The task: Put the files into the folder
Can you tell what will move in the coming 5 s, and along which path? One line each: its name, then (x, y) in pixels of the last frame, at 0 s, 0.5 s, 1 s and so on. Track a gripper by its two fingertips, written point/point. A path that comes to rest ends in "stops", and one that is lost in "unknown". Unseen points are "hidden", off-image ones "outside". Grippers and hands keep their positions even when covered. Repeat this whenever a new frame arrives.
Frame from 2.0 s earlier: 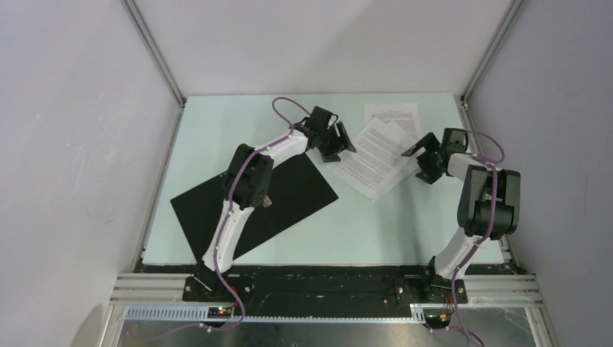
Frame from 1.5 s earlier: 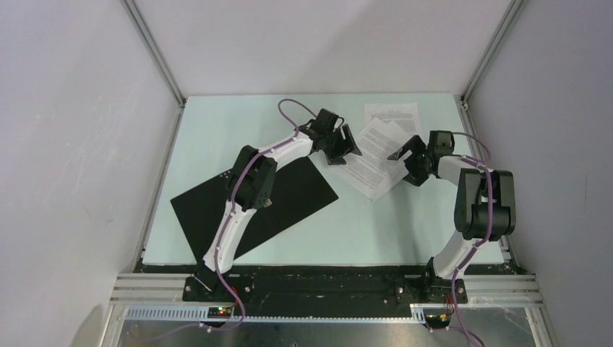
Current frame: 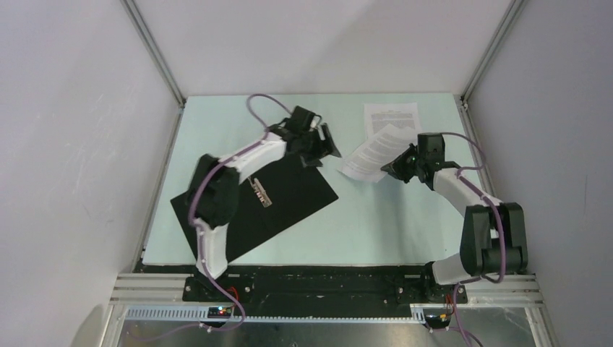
black open folder: (253, 200) (253, 200) (252, 199) (249, 189) (246, 179) (242, 173) stops
stack of printed sheets: (378, 154) (375, 161) (371, 162) (369, 162) (367, 163) (355, 177) (334, 204) (317, 227) (319, 226) (324, 224) (339, 198)
robot's left gripper: (322, 164)/(339, 155) (250, 187)/(263, 179) (250, 184)/(259, 179) (254, 182)/(258, 181) (254, 166)/(256, 166) (234, 155)/(253, 154) (230, 143)/(254, 136) (255, 211)/(276, 203) (279, 221)/(286, 219) (294, 217)/(300, 215) (285, 191)/(305, 184)
robot's right gripper: (382, 168)/(382, 168) (381, 158)/(381, 158) (380, 155)/(380, 155) (381, 155)/(381, 155) (378, 156)/(378, 156) (361, 146)/(361, 146) (323, 188)/(323, 188) (332, 248)/(339, 251) (327, 229)/(344, 237) (328, 224)/(338, 229) (347, 210)/(347, 210)

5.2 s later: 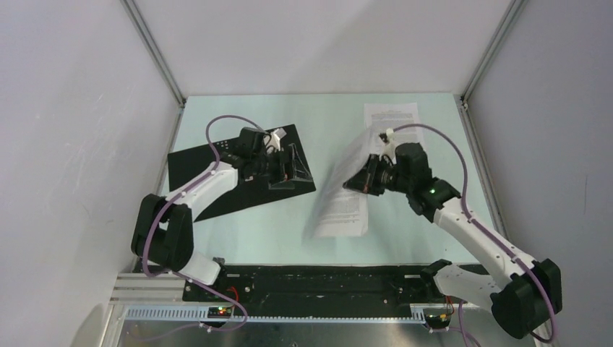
stack of printed sheets: (346, 184) (338, 161) (335, 169) (334, 204) (330, 219) (330, 220) (331, 220) (332, 220) (333, 220) (333, 223) (332, 227)
robot's left gripper: (295, 186)/(312, 179) (310, 159)/(315, 151) (308, 157)/(310, 152) (312, 192)/(313, 191) (304, 210)/(305, 210) (302, 211)/(307, 209) (306, 211)/(310, 208) (306, 212)/(310, 209) (308, 215)/(314, 210) (310, 216)/(313, 213) (308, 221)/(308, 221)
robot's right gripper: (344, 185)/(344, 185) (341, 163)/(341, 163) (349, 173)/(349, 173) (347, 208)/(347, 208) (341, 217)/(354, 221) (352, 225)/(372, 228) (332, 273)/(336, 272) (319, 271)/(323, 271) (318, 269)/(321, 268) (315, 265)/(319, 265) (335, 213)/(357, 218)

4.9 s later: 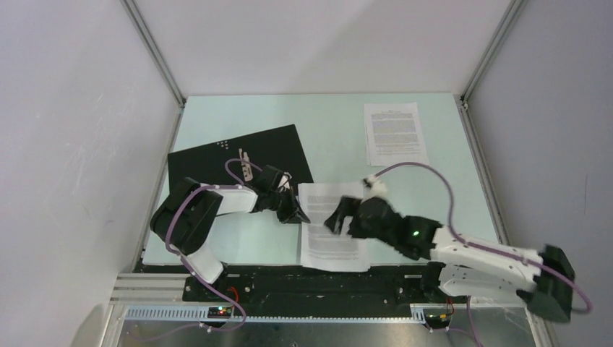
black open folder: (239, 173) (239, 173) (239, 173) (239, 173) (239, 173) (239, 173) (239, 173) (239, 173) (240, 173) (245, 180) (260, 198)
stack of printed sheets: (333, 226) (330, 221) (330, 213) (327, 218) (324, 232) (317, 231) (297, 180) (284, 168) (287, 175) (292, 180) (303, 189)
robot's left gripper: (309, 221)/(309, 221) (309, 214)/(309, 214) (311, 198)/(311, 198) (307, 216)/(307, 216) (302, 232)/(302, 232) (298, 232)/(298, 232) (277, 182)/(284, 177) (242, 161)/(252, 155) (245, 164)/(248, 163) (252, 173)/(252, 173) (271, 192)/(271, 192)
robot's right gripper: (325, 224)/(348, 226) (357, 231)/(373, 244) (349, 237)/(362, 252) (350, 221)/(358, 238) (341, 217)/(349, 230) (340, 222)/(340, 222) (304, 144)/(304, 144) (302, 153)/(302, 153) (304, 158)/(304, 158) (309, 163)/(309, 163) (318, 169)/(318, 169)

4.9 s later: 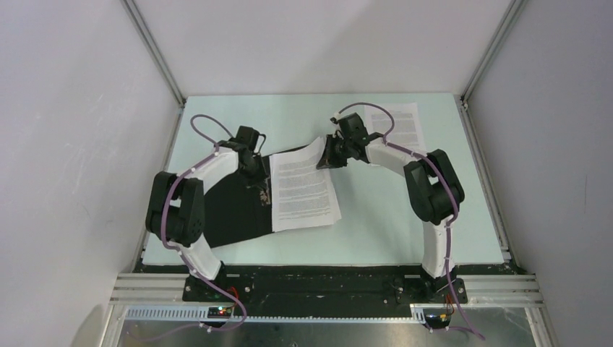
black open folder: (259, 197) (265, 206) (268, 209) stops
stack of printed sheets: (303, 188) (305, 194) (308, 201) stops
robot's left gripper: (266, 188)/(266, 188) (277, 200)/(277, 200) (276, 199)/(285, 197) (271, 191)/(283, 186) (268, 188)/(279, 183) (269, 192)/(279, 187) (270, 193)/(280, 188) (271, 189)/(282, 184) (273, 179)/(284, 174) stops
robot's right gripper: (318, 167)/(318, 167) (318, 173)/(318, 173) (321, 181)/(321, 181) (323, 185)/(323, 185) (324, 188)/(324, 188) (325, 187)/(325, 187) (323, 185)/(323, 185) (317, 179)/(336, 184) (323, 169)/(343, 176) (314, 163)/(335, 168) (313, 164)/(335, 168)

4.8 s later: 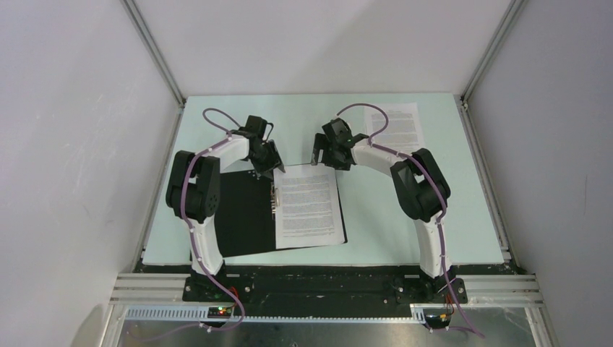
robot's left gripper: (272, 177)/(283, 171) (272, 177)/(284, 171) (273, 175)/(285, 169) (276, 172)/(289, 165) (282, 165)/(296, 158) (284, 167)/(297, 160) (286, 167)/(298, 160) (286, 167)/(299, 160) (292, 169)/(305, 162) (298, 173)/(311, 167) (300, 174)/(313, 167)
robot's right gripper: (314, 164)/(335, 168) (312, 164)/(334, 168) (313, 164)/(336, 167) (337, 151)/(361, 156) (364, 156)/(386, 159) (367, 149)/(385, 153) (373, 150)/(378, 151) (376, 153)/(376, 153) (364, 174)/(364, 174) (418, 135)/(435, 151) (427, 129)/(440, 146)

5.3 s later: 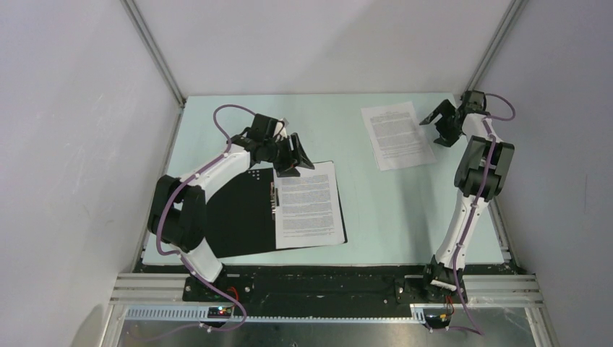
stack of printed sheets: (397, 135) (383, 133) (377, 133) (374, 133) (375, 133) (374, 134) (373, 138) (372, 147) (368, 157) (356, 164) (341, 167)
robot's left gripper: (301, 174)/(313, 168) (301, 173)/(314, 167) (313, 147)/(326, 140) (338, 146)/(350, 137) (343, 150)/(355, 141) (356, 155)/(365, 148) (359, 157)/(361, 155) (360, 150)/(361, 149) (352, 167)/(353, 166) (344, 177)/(347, 175) (300, 186)/(316, 179)
robot's right gripper: (421, 125)/(434, 141) (398, 127)/(414, 140) (385, 139)/(403, 149) (386, 148)/(404, 160) (386, 148)/(404, 160) (385, 149)/(404, 160) (386, 148)/(404, 161) (384, 151)/(398, 167) (374, 156)/(383, 174) (370, 166)/(372, 169) (338, 166)/(338, 166)

